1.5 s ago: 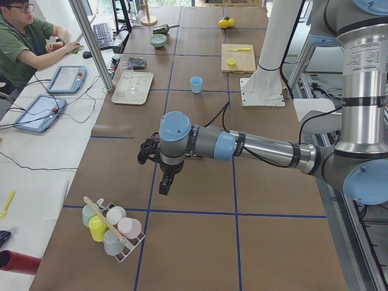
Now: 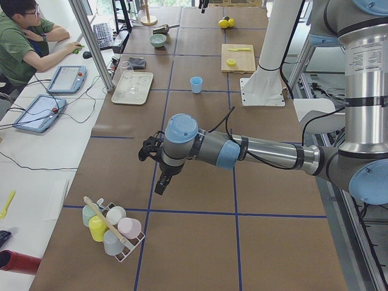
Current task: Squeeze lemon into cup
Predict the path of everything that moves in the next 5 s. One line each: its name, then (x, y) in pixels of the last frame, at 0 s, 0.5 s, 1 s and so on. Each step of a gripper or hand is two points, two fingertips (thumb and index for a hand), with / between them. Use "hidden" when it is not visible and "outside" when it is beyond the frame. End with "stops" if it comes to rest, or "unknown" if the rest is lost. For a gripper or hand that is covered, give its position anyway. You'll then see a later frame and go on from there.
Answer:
robot's right gripper: (202, 14)/(200, 10) (212, 32)/(210, 27) (223, 47)/(222, 41) (229, 58)/(227, 52) (230, 63)/(229, 57) (231, 64)/(229, 58) (232, 65)/(230, 59) (232, 65)/(231, 60) (232, 65)/(231, 60) (231, 64)/(230, 60) (229, 60)/(229, 55)

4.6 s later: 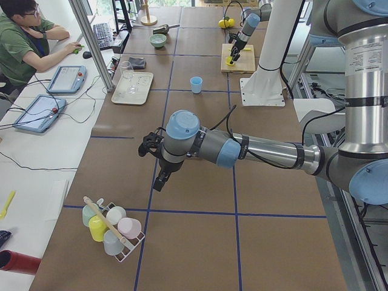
yellow lemon slice: (230, 61) (227, 56) (221, 54) (205, 58) (194, 68) (193, 71) (194, 72) hidden hidden hidden hidden
robot's left gripper: (159, 188)/(170, 170) (159, 188)/(170, 169) (158, 188)/(170, 169) (158, 188)/(170, 169) (158, 187)/(170, 169) (158, 187)/(170, 169) (159, 187)/(170, 169) (159, 188)/(170, 169) (153, 183)/(166, 165) (142, 169)/(157, 154) (139, 151)/(155, 138)
robot's right gripper: (231, 64)/(230, 59) (229, 58)/(228, 54) (223, 57)/(223, 53) (206, 62)/(206, 57) (194, 73)/(194, 70) (195, 76)/(195, 73) (195, 77)/(196, 72) (196, 77)/(197, 69) (192, 68)/(192, 59) (179, 43)/(176, 36) (182, 21)/(180, 15)

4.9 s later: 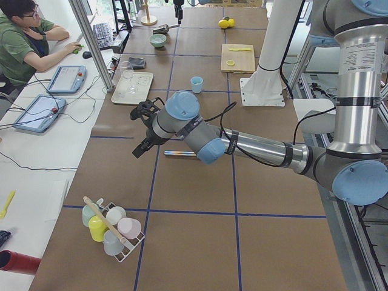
metal muddler with black tip: (184, 154) (184, 154) (184, 154) (184, 154) (184, 154) (184, 154) (184, 154) (184, 155) (180, 136) (177, 117) (176, 87)
robot's left gripper: (138, 154)/(154, 140) (152, 145)/(165, 130) (159, 146)/(166, 131) (163, 157)/(166, 146) (166, 161)/(170, 151) (170, 160)/(173, 152) (172, 159)/(175, 150) (173, 159)/(176, 150) (173, 153)/(175, 149) (168, 124)/(171, 120) (165, 74)/(169, 71)
robot's right gripper: (180, 25)/(177, 19) (190, 9)/(188, 3) (196, 5)/outside (198, 5)/(195, 0) (200, 5)/outside stops

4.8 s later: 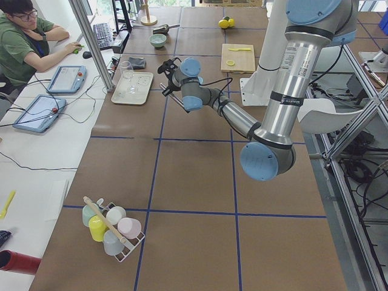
metal muddler with black tip: (175, 98) (178, 74) (181, 51) (187, 59) (190, 64) (193, 69) (195, 70) (187, 68) (178, 66) (169, 72) (167, 96)
robot's left gripper: (166, 95)/(169, 92) (169, 60)/(173, 57) (176, 45)/(181, 42) (182, 52)/(186, 50) (184, 56)/(188, 54) (187, 64)/(190, 63) (190, 63)/(194, 62) (187, 51)/(190, 49) (175, 49)/(179, 47) (160, 68)/(164, 66) (155, 92)/(158, 90)

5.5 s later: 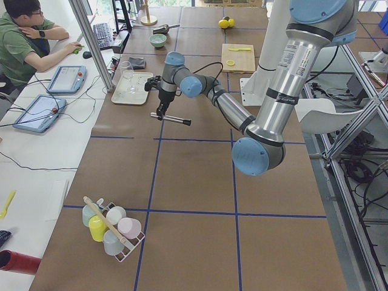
metal muddler with black tip: (170, 119) (173, 137) (176, 143) (179, 149) (181, 149) (182, 149) (183, 149) hidden hidden hidden hidden
hand on the left: (26, 28)/(19, 27) (26, 28)/(19, 27) (26, 28)/(18, 26) (25, 27)/(18, 26) (26, 28)/(18, 26) (26, 28)/(18, 27) (27, 29)/(21, 29) (30, 32)/(25, 34) (34, 35)/(30, 39) (43, 40)/(39, 44) (53, 44)/(48, 49)
robot's left gripper: (160, 119)/(162, 117) (163, 140)/(164, 136) (163, 151)/(163, 147) (169, 153)/(170, 149) (173, 152)/(174, 149) (173, 153)/(175, 143) (161, 149)/(168, 137) (142, 179)/(154, 165) (157, 209)/(165, 188) (157, 212)/(165, 191) (163, 214)/(171, 192)

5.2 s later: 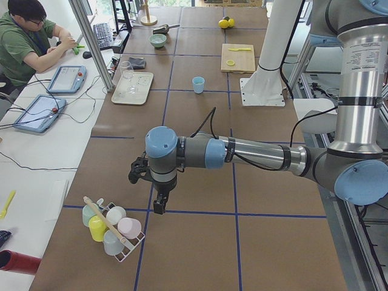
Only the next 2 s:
hand on the left: (56, 46)/(52, 51) (58, 42)/(53, 45) stops
hand on the right: (72, 39)/(76, 43) (66, 38)/(71, 43) (62, 38)/(67, 43) stops

